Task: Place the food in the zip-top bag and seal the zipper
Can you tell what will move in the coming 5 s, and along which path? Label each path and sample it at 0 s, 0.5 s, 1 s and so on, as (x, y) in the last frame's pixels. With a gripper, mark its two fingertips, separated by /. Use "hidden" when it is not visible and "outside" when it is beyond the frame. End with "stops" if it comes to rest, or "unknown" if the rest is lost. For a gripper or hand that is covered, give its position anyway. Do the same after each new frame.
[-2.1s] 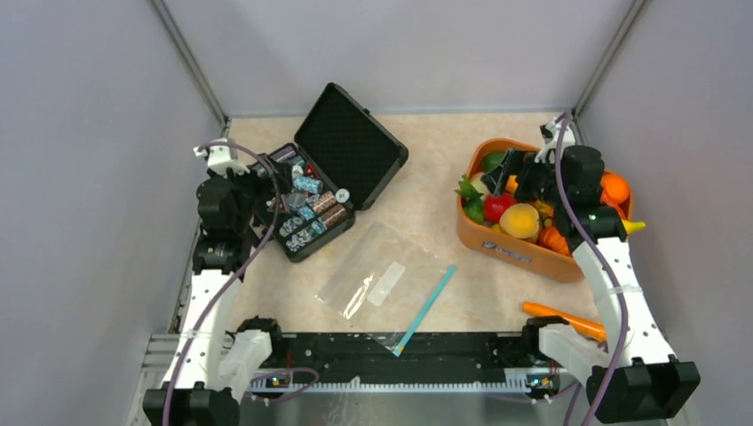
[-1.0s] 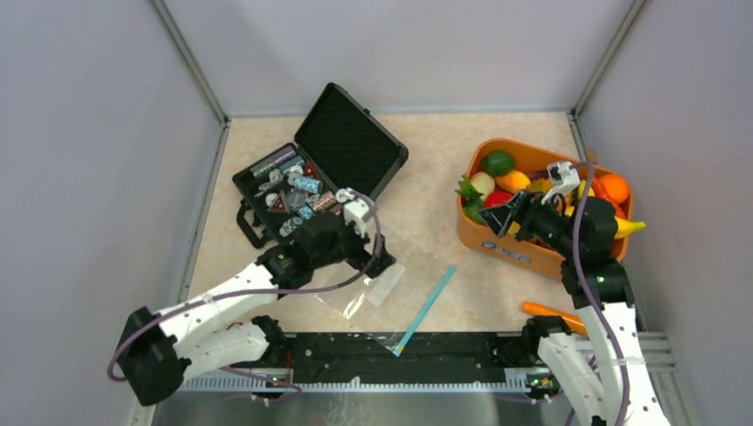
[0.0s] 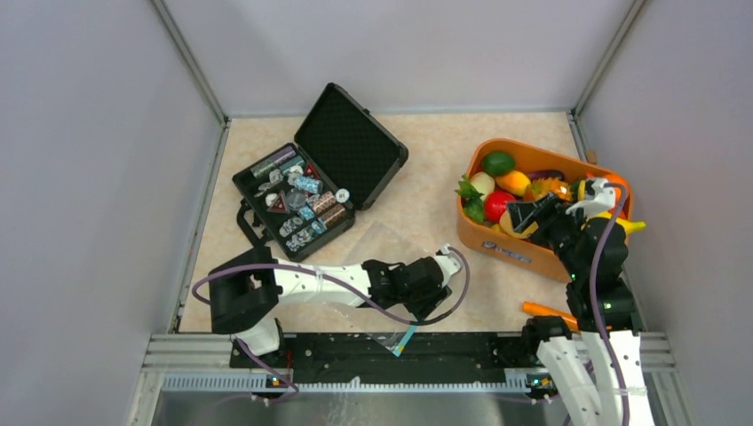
clear zip-top bag with blue zipper: (386, 286) (385, 285) (384, 284) (382, 283) (379, 281) (379, 280) (379, 280) (379, 280) (378, 279) (376, 270) (375, 262)
robot's left gripper: (419, 294)/(431, 310) (417, 295)/(428, 309) (419, 300)/(426, 307) (421, 300)/(422, 301) (419, 290)/(419, 290) (406, 270)/(419, 280) (408, 285)/(427, 303) (416, 291)/(422, 296) (419, 293)/(419, 293) (410, 261)/(410, 261) (398, 250)/(398, 250)
robot's right gripper: (510, 202)/(532, 209) (516, 203)/(539, 212) (518, 204)/(541, 213) (518, 203)/(542, 213) (517, 204)/(541, 213) (503, 205)/(525, 212) (505, 204)/(527, 212) (506, 204)/(528, 212) (506, 204)/(528, 212) (492, 206)/(513, 210) (456, 225)/(472, 225)

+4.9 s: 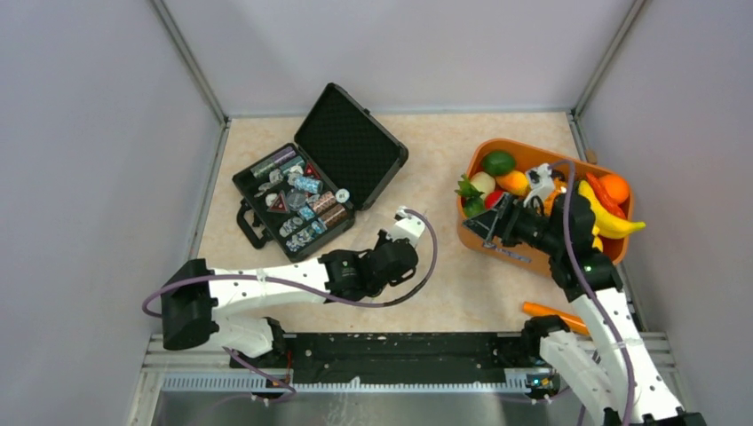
robot's left gripper: (399, 251)/(399, 251) (396, 246)/(396, 246) (395, 244)/(395, 244) (395, 245)/(395, 245) (395, 245)/(395, 245) (397, 250)/(402, 253) (399, 253)/(419, 264) (392, 251)/(409, 258) (387, 246)/(405, 252) (389, 247)/(412, 255) (392, 252)/(409, 258)
robot's right gripper: (464, 221)/(480, 222) (442, 222)/(460, 220) (416, 230)/(430, 229) (407, 230)/(419, 231) (408, 232)/(415, 233) (411, 234)/(411, 234) (411, 231)/(411, 231) stops

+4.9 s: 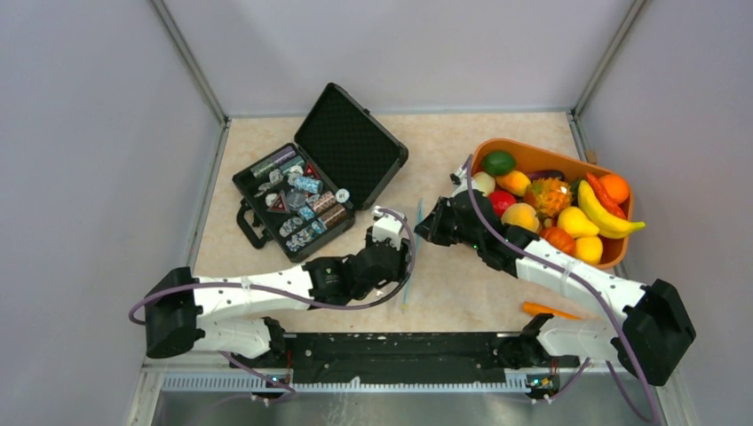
clear zip-top bag with blue zipper: (382, 258) (382, 257) (384, 251) (387, 247) (387, 245) stops
yellow-orange peach: (519, 221) (519, 221) (519, 221) (519, 221) (519, 221) hidden hidden (519, 221) (519, 221) (510, 209) (452, 212)
robot's left gripper: (392, 250)/(409, 257) (389, 257)/(404, 263) (388, 251)/(388, 251) (376, 229)/(376, 229) (380, 234)/(380, 234) (382, 236)/(382, 236) (385, 236)/(385, 236) stops
robot's right gripper: (415, 228)/(415, 228) (416, 226)/(417, 226) (417, 228)/(417, 228) (428, 246)/(428, 246) (422, 241)/(428, 240) (423, 222)/(440, 221) (479, 199)/(515, 206) (511, 207)/(551, 220) (504, 217)/(537, 229) (504, 208)/(530, 216) (437, 212)/(455, 210)

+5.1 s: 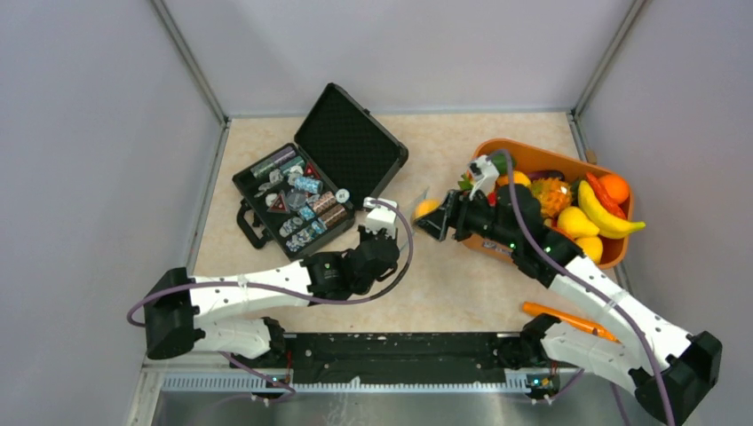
clear zip-top bag with blue zipper: (386, 240) (387, 240) (386, 238) (386, 237) (384, 234) (388, 235) (389, 235) (389, 231) (383, 223) (377, 224) (385, 228)
yellow-orange peach: (431, 214) (422, 219) (417, 222) (418, 219) (407, 221) (405, 228) (396, 232) (394, 231) (393, 224) (369, 221) (374, 233)
robot's left gripper: (392, 237)/(392, 237) (394, 239)/(394, 239) (395, 234)/(395, 234) (399, 234)/(399, 234) (394, 223)/(394, 223) (391, 223)/(391, 223) (389, 222)/(389, 222) (382, 220)/(382, 220) (363, 215)/(363, 215) (354, 204)/(354, 204) (379, 229)/(379, 229)
robot's right gripper: (418, 220)/(436, 215) (403, 227)/(422, 221) (405, 233)/(424, 224) (404, 227)/(426, 218) (398, 227)/(424, 212) (408, 214)/(432, 203) (424, 219)/(441, 218) (420, 219)/(420, 219) (408, 208)/(408, 208) (422, 199)/(423, 199) (423, 212)/(447, 206)

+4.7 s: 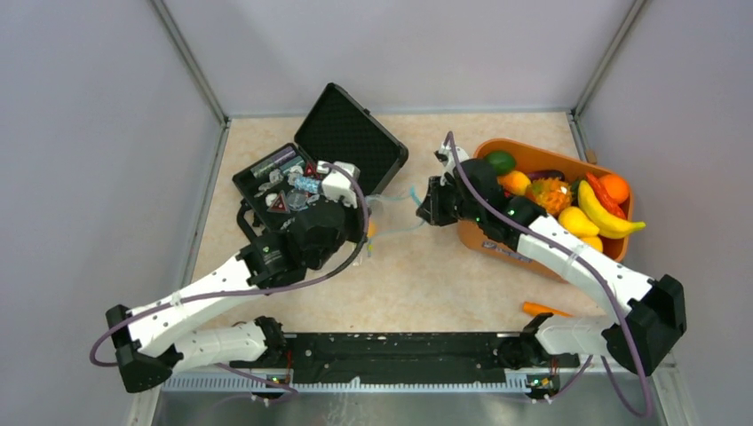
clear zip-top bag with blue zipper: (379, 225) (391, 232) (396, 233) (397, 235) (399, 235) (400, 235) (400, 235) (403, 235) stops
yellow-orange peach: (362, 228) (384, 238) (390, 240) (391, 240) (393, 240) (395, 240) (397, 240) (399, 239) (402, 239) (408, 245) (410, 246)
yellow pear: (576, 222) (576, 222) (576, 222) (576, 222) (576, 222) (573, 220) (550, 208) (502, 213) (454, 219) (429, 225) (414, 233)
robot's left gripper: (369, 210)/(369, 210) (383, 228)/(383, 228) (391, 228)/(391, 228) (391, 232)/(391, 232) (393, 230)/(393, 230) (395, 230)/(395, 230) (395, 230)/(395, 230) (397, 236)/(397, 236) (404, 233)/(404, 233) (409, 228)/(409, 228) (405, 224)/(405, 224)
robot's right gripper: (418, 210)/(422, 210) (442, 201)/(469, 195) (523, 170)/(562, 181) (580, 186)/(616, 211) (568, 214)/(592, 236) (567, 207)/(586, 225) (543, 195)/(562, 209) (517, 192)/(533, 199) (446, 217)/(459, 211) (419, 224)/(438, 218) (412, 225)/(433, 212)

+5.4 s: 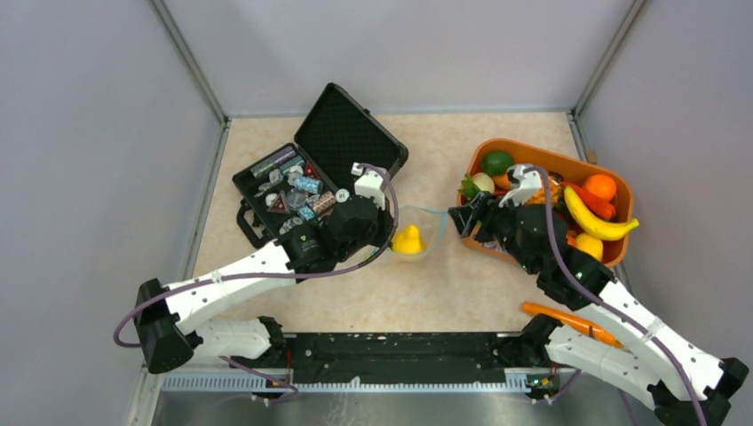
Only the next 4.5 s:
clear zip-top bag with blue zipper: (408, 234) (405, 235) (400, 220) (389, 217) (375, 219) (376, 227) (383, 235) stops
yellow-orange peach: (408, 244) (405, 244) (412, 230) (388, 227) (369, 226) (376, 234) (388, 245) stops
yellow pear: (407, 240) (404, 244) (406, 222) (372, 234) (346, 245) (354, 253) (368, 260) stops
robot's left gripper: (396, 223)/(396, 223) (392, 225)/(392, 225) (380, 222)/(380, 222) (359, 211)/(359, 211) (367, 203)/(367, 203) (360, 224)/(360, 224) (369, 223)/(369, 223) (376, 225)/(376, 225) stops
robot's right gripper: (450, 208)/(470, 207) (433, 222)/(441, 222) (427, 190)/(427, 190) (415, 186)/(415, 186) (408, 191)/(408, 191) (407, 194)/(409, 193) (409, 204)/(430, 195) (502, 176)/(540, 177) (584, 191)/(618, 218) (522, 197)/(539, 207)

